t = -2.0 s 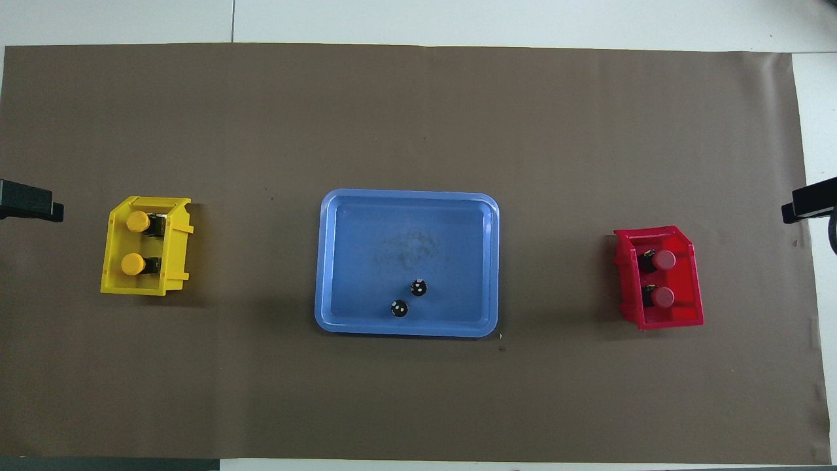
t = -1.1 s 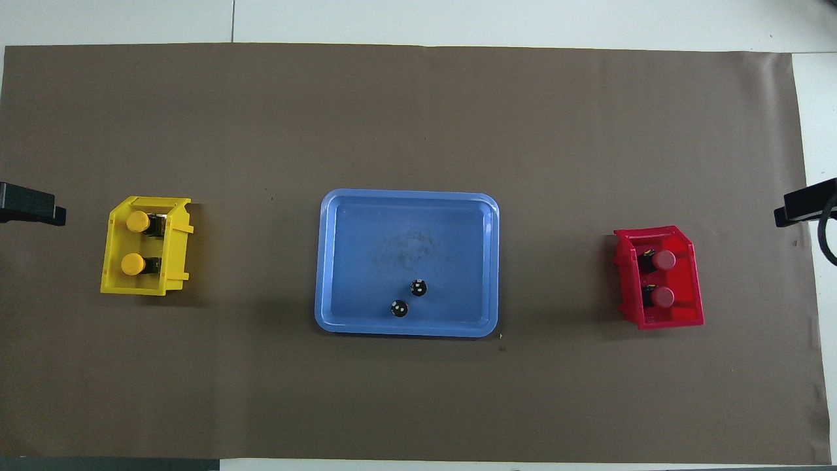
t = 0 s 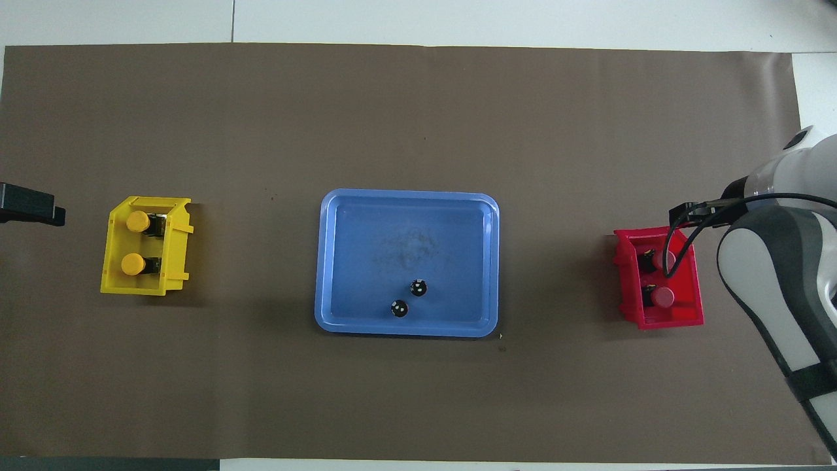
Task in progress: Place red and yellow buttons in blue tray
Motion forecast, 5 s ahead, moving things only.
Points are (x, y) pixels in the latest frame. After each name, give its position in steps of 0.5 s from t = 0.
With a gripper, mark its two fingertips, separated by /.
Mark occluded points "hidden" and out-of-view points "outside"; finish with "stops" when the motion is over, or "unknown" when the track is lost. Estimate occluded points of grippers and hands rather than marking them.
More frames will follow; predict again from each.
red push button: (659, 260) (659, 260) (659, 260) (659, 260) (660, 260) (646, 243) (587, 203) hidden hidden hidden (425, 226)
robot's left gripper: (55, 216)/outside (56, 216)/outside (58, 218)/outside (77, 226)/(11, 230) (87, 226)/(24, 230) (102, 235)/(43, 234) (110, 246)/(53, 245) (122, 253)/(79, 252) (134, 248)/(96, 247) (136, 252)/(100, 252) (142, 257)/(107, 257)
robot's right gripper: (713, 221)/(674, 223) (688, 238)/(654, 239) (672, 245)/(641, 247) (672, 252)/(645, 256) (672, 256)/(651, 260) (683, 237)/(661, 242) (562, 196)/(536, 196) (461, 211)/(437, 206) (439, 219)/(418, 214) (438, 225)/(416, 220) (454, 208)/(412, 199)

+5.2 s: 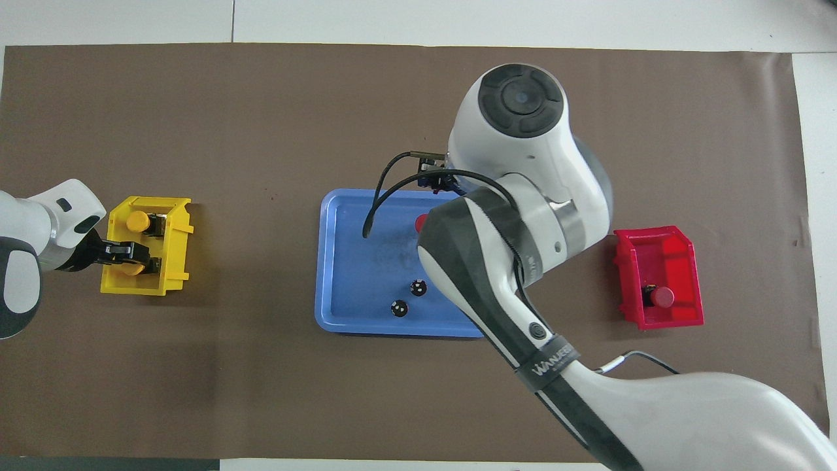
red push button: (658, 297) (658, 297) (658, 297) (658, 297) (658, 297) (658, 297) (663, 293) (676, 280) (676, 251) (636, 227) (588, 211)
yellow push button: (139, 264) (139, 264) (139, 264) (139, 264) (139, 264) (128, 252) (215, 252) (311, 246) (364, 235) (386, 235) (386, 232)
robot's left gripper: (143, 257)/(108, 257) (146, 258)/(111, 257) (147, 260)/(112, 259) (148, 263)/(117, 262) (143, 261)/(122, 261) (114, 250)/(89, 250) (232, 250)/(206, 254) (318, 235)/(296, 242) (373, 225)/(352, 234) (390, 227)/(370, 235) (391, 222)/(372, 230)
robot's right gripper: (496, 193)/(451, 186) (669, 231)/(622, 234) (697, 272)/(658, 278) (689, 277)/(652, 282) (680, 285)/(649, 292) (675, 290)/(649, 297) (671, 291)/(651, 296) (692, 271)/(671, 276) (698, 241)/(674, 247) (658, 211)/(630, 214) (597, 198)/(570, 198)

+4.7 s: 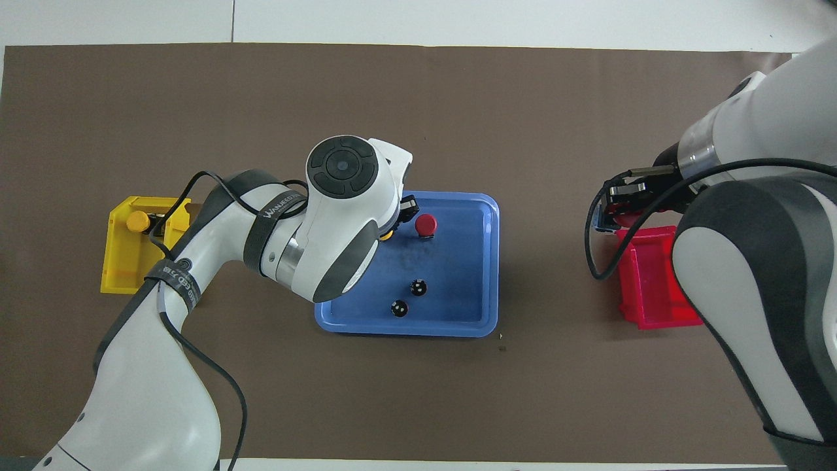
red push button: (619, 220) (572, 206) (534, 204) (511, 208) hidden hidden hidden hidden (466, 224) stops
robot's left gripper: (391, 223)/(371, 232) (391, 223)/(372, 231) (396, 221)/(366, 233) (380, 211)/(342, 228) (270, 193)/(215, 205) (193, 186)/(138, 193) (142, 180)/(89, 184) (144, 204)/(101, 207) (151, 215)/(113, 218) (154, 215)/(118, 218) (151, 218)/(129, 219)
robot's right gripper: (635, 209)/(607, 210) (587, 196)/(560, 196) (545, 195)/(519, 194) (525, 204)/(501, 203) (492, 213)/(470, 214) (475, 221)/(454, 223) (478, 220)/(456, 222) (495, 203)/(457, 205) (616, 181)/(553, 178) (770, 190)/(697, 184) outside/(767, 210)

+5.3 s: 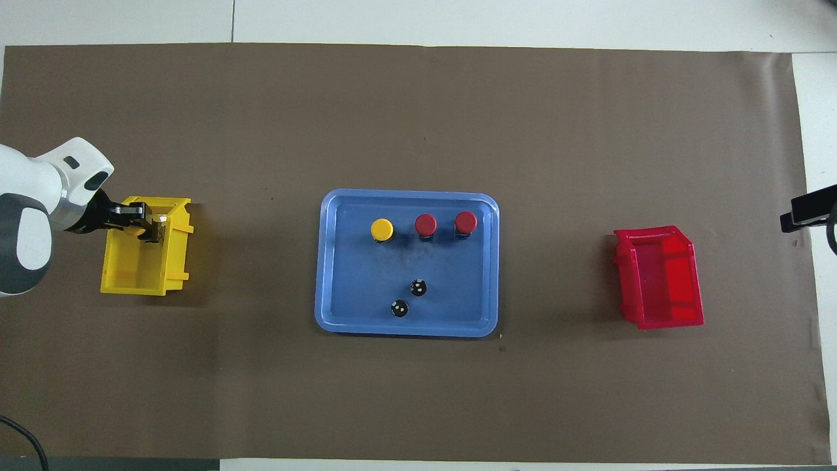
yellow push button: (141, 228) (141, 226) (274, 233) (306, 233) (337, 233) (346, 233) stops
robot's left gripper: (147, 222)/(126, 223) (164, 212)/(139, 216) (289, 221)/(265, 227) (344, 223)/(322, 228) (352, 226)/(332, 230) (356, 222)/(332, 227) (359, 217)/(316, 227) (258, 198)/(202, 209) (142, 211)/(77, 219) (104, 221)/(36, 226) unknown

